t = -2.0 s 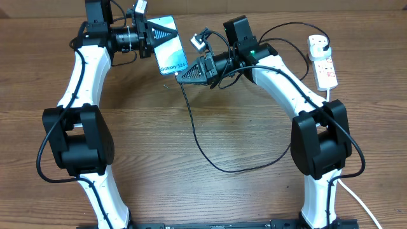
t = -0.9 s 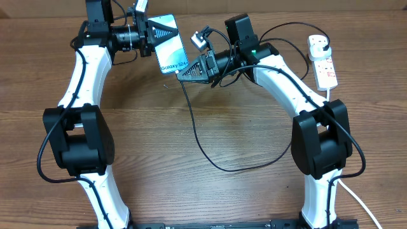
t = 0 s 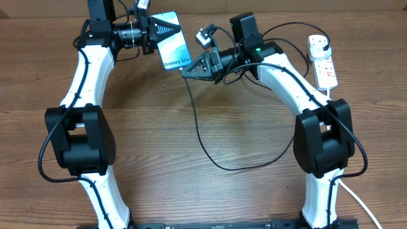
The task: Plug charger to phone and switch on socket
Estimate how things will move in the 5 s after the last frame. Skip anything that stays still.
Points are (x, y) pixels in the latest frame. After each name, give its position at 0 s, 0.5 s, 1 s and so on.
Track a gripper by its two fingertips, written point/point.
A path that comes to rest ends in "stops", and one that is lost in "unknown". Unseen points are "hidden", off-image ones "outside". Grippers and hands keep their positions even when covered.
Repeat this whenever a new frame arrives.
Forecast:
Galaxy smartphone with blue screen: (171, 41) (170, 36) (172, 36) (175, 36) stops

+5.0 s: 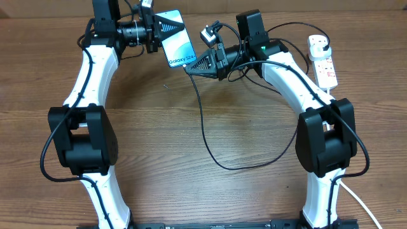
Galaxy smartphone with blue screen: (176, 38) (175, 37) (174, 36) (179, 38) (183, 40) (188, 42) (174, 38) (172, 38) stops
black charging cable plug: (186, 69) (186, 67) (186, 67) (189, 69) (192, 71) (195, 74) (183, 70) stops
robot's left gripper: (183, 29)/(183, 29) (182, 28)/(182, 28) (182, 28)/(182, 27) (182, 35)/(182, 35) (185, 38)/(185, 38) (193, 42)/(193, 42) (180, 38)/(180, 38) stops
robot's right gripper: (188, 71)/(188, 71) (188, 68)/(188, 68) (187, 67)/(187, 67) (187, 66)/(187, 66) (186, 62)/(187, 65) (188, 59)/(190, 63) (202, 56)/(203, 61) (185, 76)/(187, 79) (185, 77)/(186, 78) (180, 81)/(181, 82) (181, 82)/(181, 82)

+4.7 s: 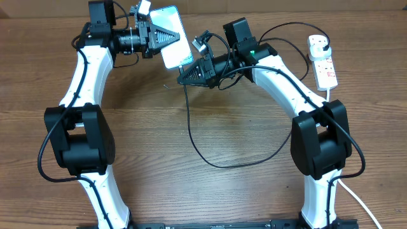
Galaxy smartphone with blue screen: (171, 37) (170, 37) (168, 39) (168, 42) (169, 48) (166, 61) (163, 73) (161, 84) (159, 91) (166, 92) (175, 95)
black charging cable plug: (181, 71) (180, 72) (178, 73) (178, 75) (178, 82) (173, 93) (167, 105) (163, 114) (159, 119) (166, 121) (176, 123)
robot's left gripper: (178, 37)/(178, 37) (178, 37)/(178, 37) (176, 40)/(176, 40) (174, 41)/(174, 41) (176, 43)/(176, 42) (172, 49)/(172, 49) (169, 75)/(169, 75) (162, 89)/(163, 89) (162, 93)/(162, 93) (167, 92)/(167, 92) (178, 98)/(178, 98)
robot's right gripper: (181, 82)/(181, 82) (180, 81)/(180, 81) (178, 82)/(178, 82) (176, 82)/(176, 82) (178, 76)/(182, 78) (205, 57)/(207, 61) (209, 66)/(214, 71) (216, 78)/(225, 83) (219, 83)/(229, 86) stops

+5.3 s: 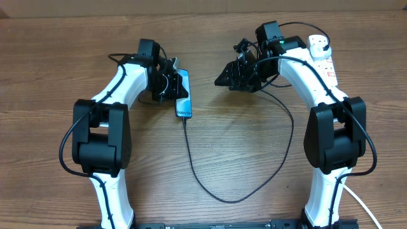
Galaxy smartphone with blue screen: (183, 93) (190, 96) (191, 96) (189, 97) (187, 100) (184, 103) (183, 103) stops
black charging cable plug: (184, 122) (192, 124) (192, 124) (191, 124) (189, 126) (186, 129) (185, 129) stops
robot's left gripper: (186, 95)/(186, 95) (193, 98)/(193, 98) (191, 98)/(191, 98) (190, 99)/(190, 99) (187, 102)/(191, 100) (181, 106)/(188, 103) (175, 105)/(185, 103) (174, 105)/(185, 102) (173, 105)/(185, 102) (171, 105)/(186, 102) (169, 105)/(187, 101)

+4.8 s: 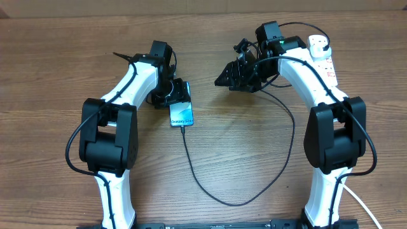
robot's left gripper: (170, 105)/(187, 101) (169, 105)/(188, 100) (159, 104)/(183, 98) (128, 58)/(157, 49) (114, 52)/(150, 43) stops
robot's right gripper: (218, 84)/(229, 87) (218, 84)/(229, 87) (218, 84)/(229, 87) (218, 84)/(229, 87) (219, 85)/(230, 88) (221, 86)/(233, 88) (221, 87)/(233, 89) (234, 82)/(246, 87) (291, 50)/(306, 61) (339, 38)/(357, 52) (341, 44)/(359, 57)

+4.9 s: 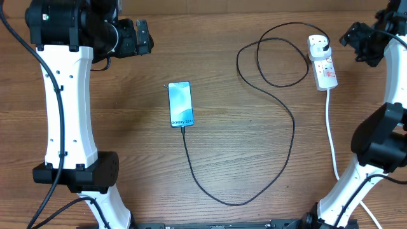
robot's right gripper: (342, 41)/(361, 54) (335, 53)/(353, 66) (334, 57)/(352, 69) (332, 60)/(350, 72) (332, 61)/(349, 73) (331, 62)/(348, 74) (331, 62)/(347, 74) (332, 61)/(349, 73) (330, 60)/(347, 72) (329, 60)/(346, 72) (328, 62)/(344, 73)

